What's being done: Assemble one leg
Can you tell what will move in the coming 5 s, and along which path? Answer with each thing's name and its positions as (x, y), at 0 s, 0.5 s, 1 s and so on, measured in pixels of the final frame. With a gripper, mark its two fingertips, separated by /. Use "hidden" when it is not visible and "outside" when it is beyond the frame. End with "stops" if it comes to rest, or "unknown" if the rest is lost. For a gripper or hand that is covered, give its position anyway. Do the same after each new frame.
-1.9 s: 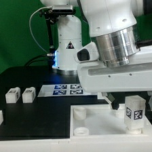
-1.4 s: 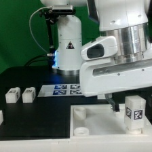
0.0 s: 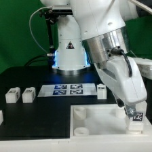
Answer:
white table leg with markers: (137, 116) (136, 115) (135, 115) (133, 115) (132, 115) (134, 115) (135, 116) stops
gripper: (124, 107)/(130, 113) (116, 108)/(141, 112) (116, 110)/(148, 107) (116, 115)/(142, 110) (124, 112)/(138, 113) (133, 111)/(138, 115) (130, 108)/(143, 116) (122, 110)/(151, 113) (123, 112)/(150, 110) (124, 111)/(136, 114) (129, 109)/(133, 114)

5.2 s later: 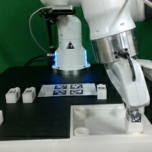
gripper: (130, 109)/(134, 114) (125, 107)/(148, 115) (116, 111)/(148, 111) (123, 110)/(143, 112) (128, 109)/(136, 114) (130, 109)/(132, 115) (129, 107)/(135, 118) (121, 109)/(144, 117) (123, 111)/outside (131, 111)/(144, 115) (136, 111)/(139, 117)

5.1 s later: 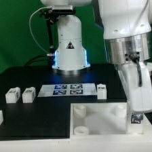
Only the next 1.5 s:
white table leg with markers: (135, 117) (131, 116) (129, 117) (129, 117)
white square tabletop: (109, 120) (106, 118) (106, 120) (106, 120)
gripper: (136, 111)/(138, 117) (135, 111)/(134, 117) (136, 108)/(134, 122) (138, 101)/(137, 114)

